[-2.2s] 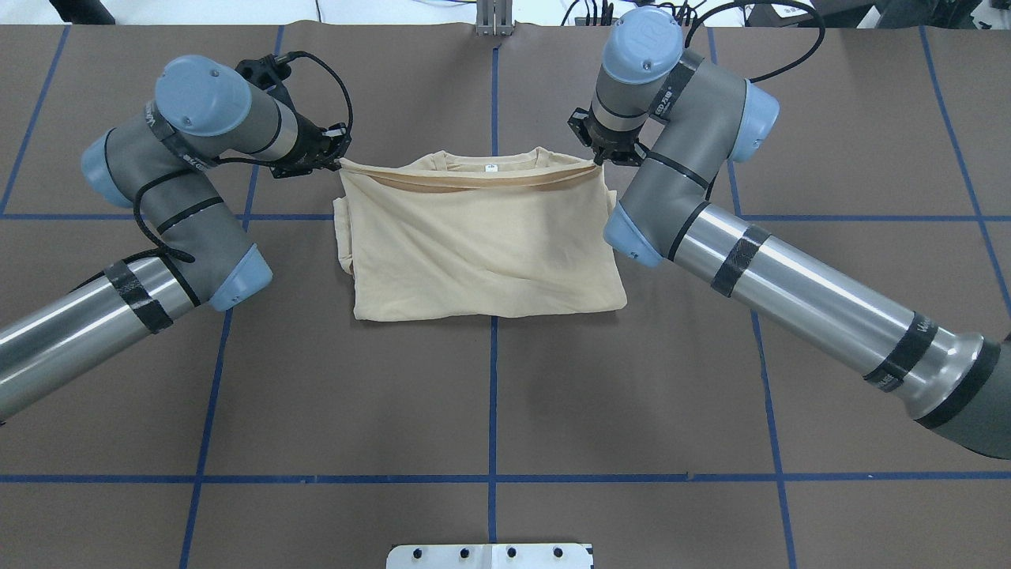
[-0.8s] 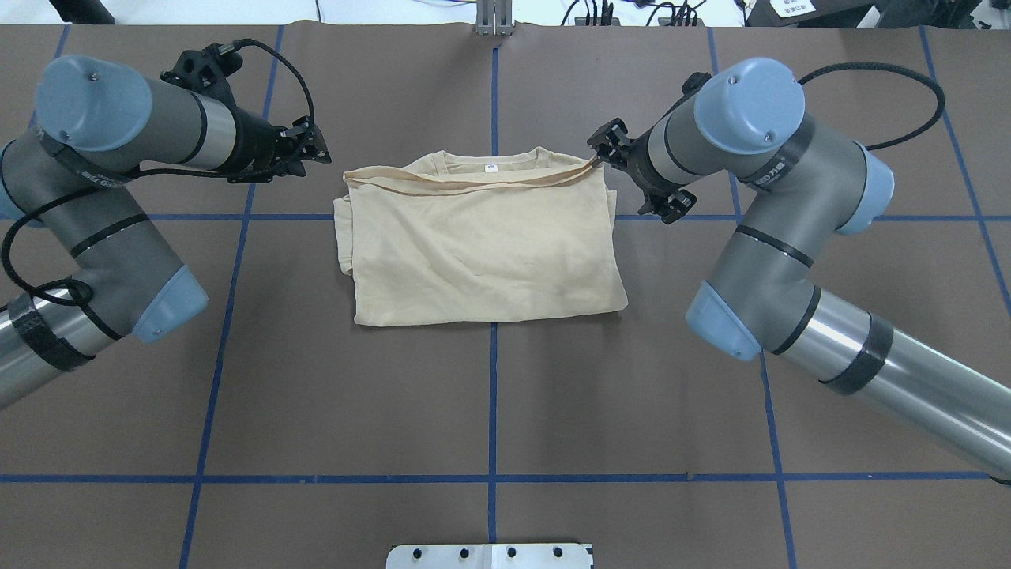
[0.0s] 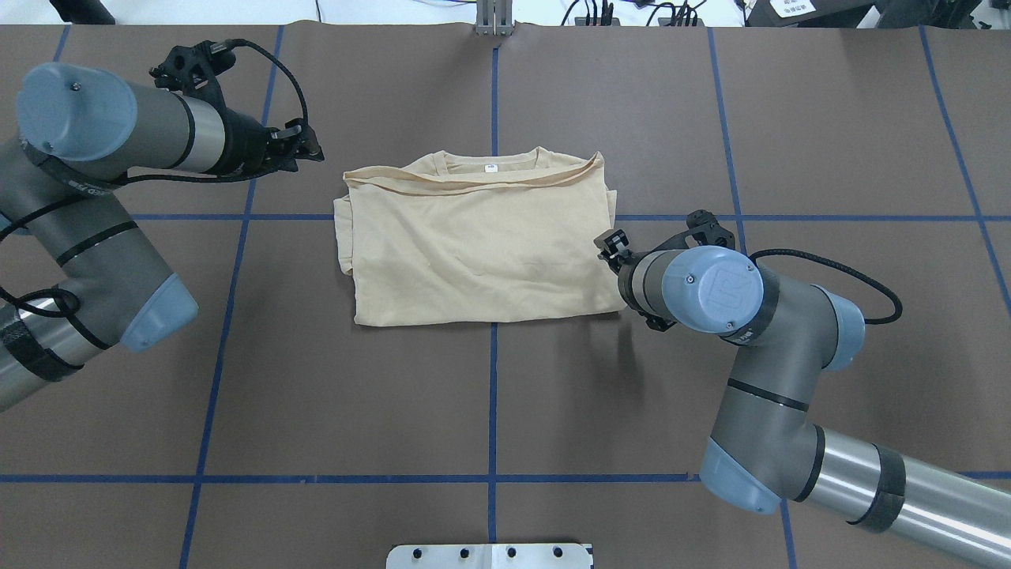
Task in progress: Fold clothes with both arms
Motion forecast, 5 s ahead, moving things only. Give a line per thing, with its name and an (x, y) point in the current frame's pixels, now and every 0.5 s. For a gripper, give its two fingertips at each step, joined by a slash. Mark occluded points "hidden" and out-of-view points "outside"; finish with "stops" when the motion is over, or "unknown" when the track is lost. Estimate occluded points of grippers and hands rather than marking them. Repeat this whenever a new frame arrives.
cream T-shirt: (480, 242) (480, 242) (480, 242) (480, 242) (482, 243) (494, 251) (506, 259) (543, 317) (559, 366) stops
robot's left gripper: (298, 164)/(322, 155) (295, 162)/(320, 153) (294, 160)/(318, 152) (293, 159)/(317, 151) (292, 158)/(316, 150) (292, 158)/(316, 150) (297, 157)/(319, 150) (317, 178)/(343, 169) (332, 223)/(366, 210) (360, 303)/(395, 292) (371, 350)/(405, 343)
robot's right gripper: (605, 254)/(635, 299) (602, 278)/(631, 321) (601, 282)/(625, 317) (607, 273)/(630, 309) (609, 272)/(631, 305) (614, 282)/(622, 294) (637, 309)/(638, 310) (652, 438)/(653, 439) (636, 534)/(647, 544) (633, 431)/(681, 480) (628, 279)/(669, 334)

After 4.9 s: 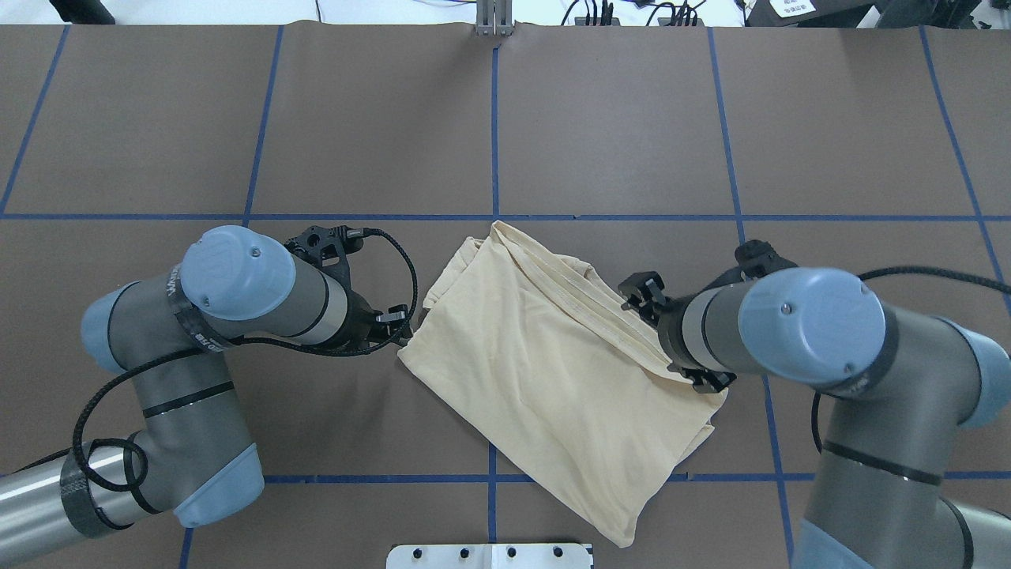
cream T-shirt: (561, 373) (561, 373) (561, 373) (561, 373) (539, 362) (510, 347) (447, 295) (431, 281) stops
robot's left gripper: (370, 347)/(404, 340) (382, 350)/(412, 344) (388, 349)/(416, 344) (395, 353)/(417, 349) (407, 356)/(408, 355) (376, 282)/(377, 282) (347, 175)/(349, 175) (330, 134)/(353, 133) (308, 139)/(334, 138) stops
robot's right gripper: (629, 301)/(671, 357) (627, 253)/(668, 306) (631, 253)/(672, 305) (635, 253)/(678, 304) (637, 252)/(679, 303) (643, 246)/(685, 297) (628, 247)/(669, 297) (562, 281)/(603, 329) (507, 340)/(542, 390) (494, 353)/(527, 402) (494, 355)/(525, 400)

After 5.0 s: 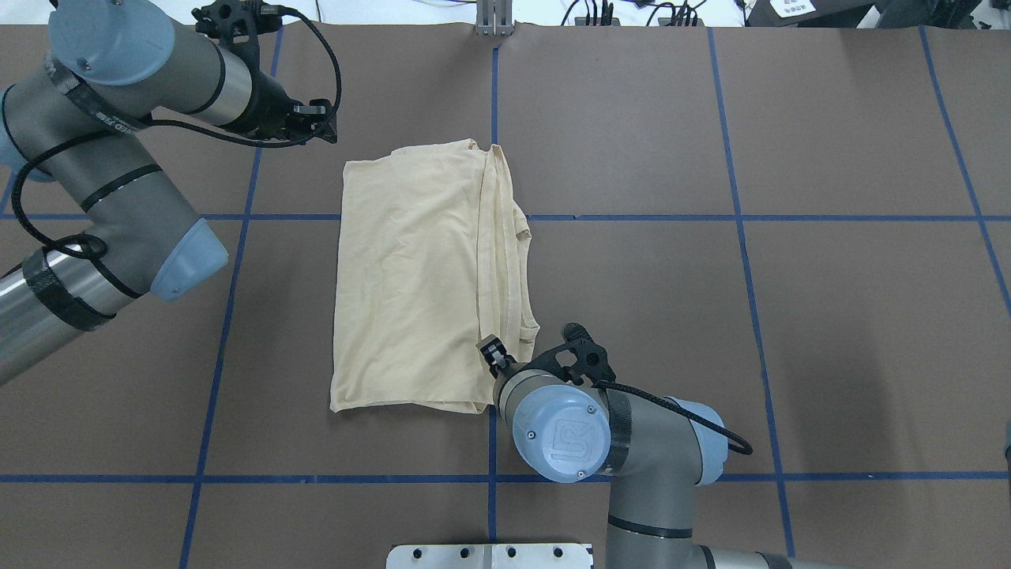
cream T-shirt: (430, 280) (430, 280) (430, 280) (430, 280) (433, 284) (440, 295) (448, 309) (452, 316) stops
robot's left gripper: (307, 138)/(335, 137) (308, 137)/(336, 135) (308, 136)/(337, 134) (308, 135)/(337, 134) (309, 135)/(339, 133) (322, 200)/(353, 188) (339, 332)/(365, 312) (345, 415)/(373, 390) (351, 444)/(377, 421) (353, 452)/(376, 433) (358, 450)/(370, 439)
robot's right gripper: (494, 356)/(525, 400) (497, 357)/(525, 399) (498, 361)/(519, 393) (506, 375)/(507, 378) (510, 374)/(512, 377) (523, 402)/(524, 405) (532, 417)/(533, 420) stops

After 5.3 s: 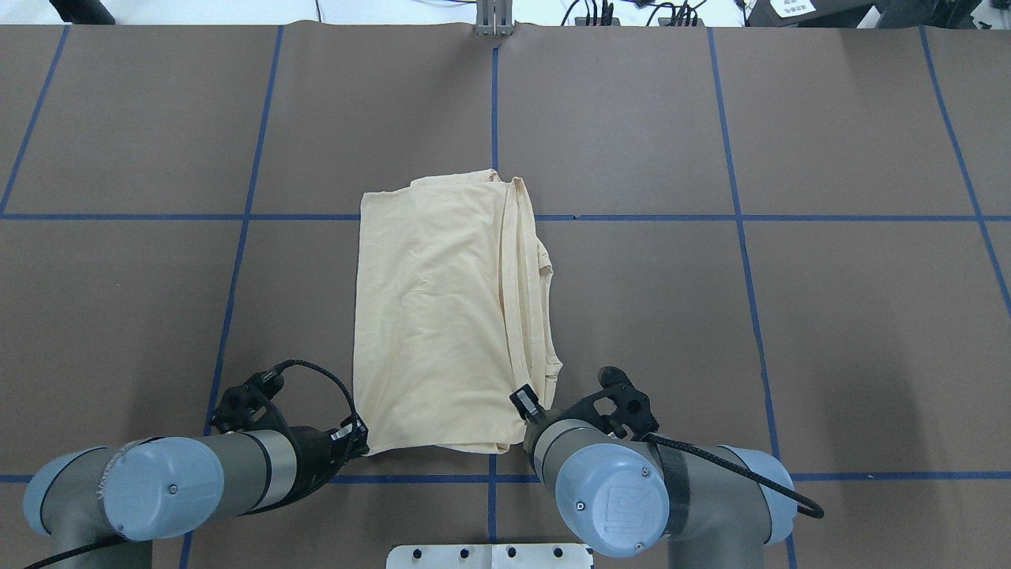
cream T-shirt: (452, 316) (453, 325) (454, 333) (455, 341) (456, 302) (454, 290) (445, 269) (443, 262) stops
robot's left gripper: (363, 445)/(364, 445) (363, 454)/(364, 454) (355, 477)/(356, 476) (363, 452)/(364, 451) (370, 328)/(371, 328) (362, 261)/(362, 260) (352, 206)/(352, 206) (351, 199)/(352, 198) (319, 168)/(341, 154) (289, 135)/(317, 122) (173, 122)/(205, 123)
robot's right gripper: (534, 419)/(536, 422) (537, 421)/(538, 424) (543, 433)/(545, 436) (546, 405)/(548, 408) (538, 293)/(539, 296) (516, 235)/(517, 238) (513, 200)/(514, 202) (514, 191)/(515, 193) (523, 134)/(547, 163) (577, 102)/(617, 139) (746, 97)/(799, 117)

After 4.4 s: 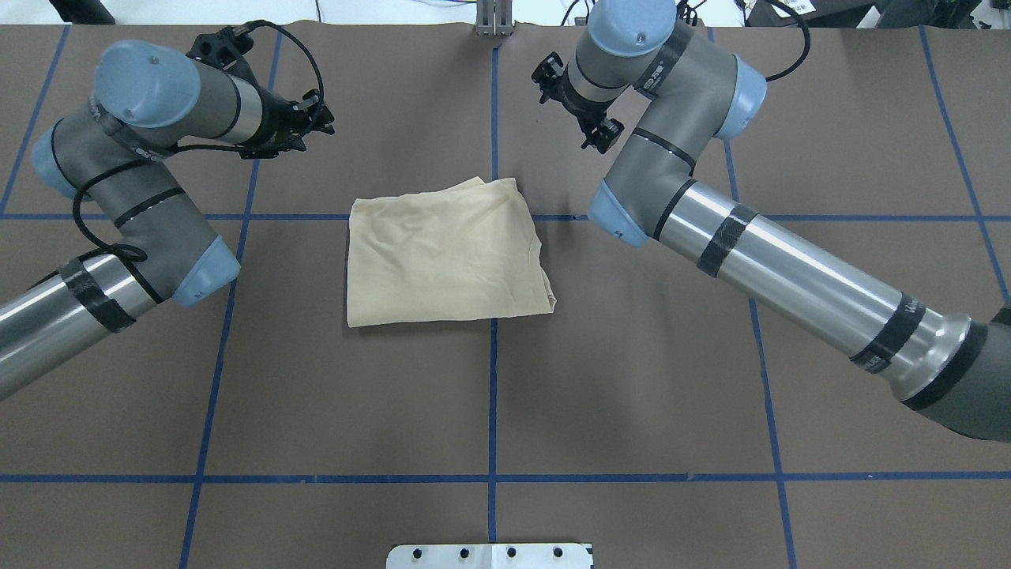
robot's left gripper: (304, 143)/(330, 128) (220, 127)/(251, 125) (25, 112)/(59, 125) outside outside outside outside outside outside outside outside
robot's right gripper: (548, 104)/(586, 145) (684, 99)/(733, 126) (916, 106)/(975, 110) outside outside outside outside outside outside outside outside

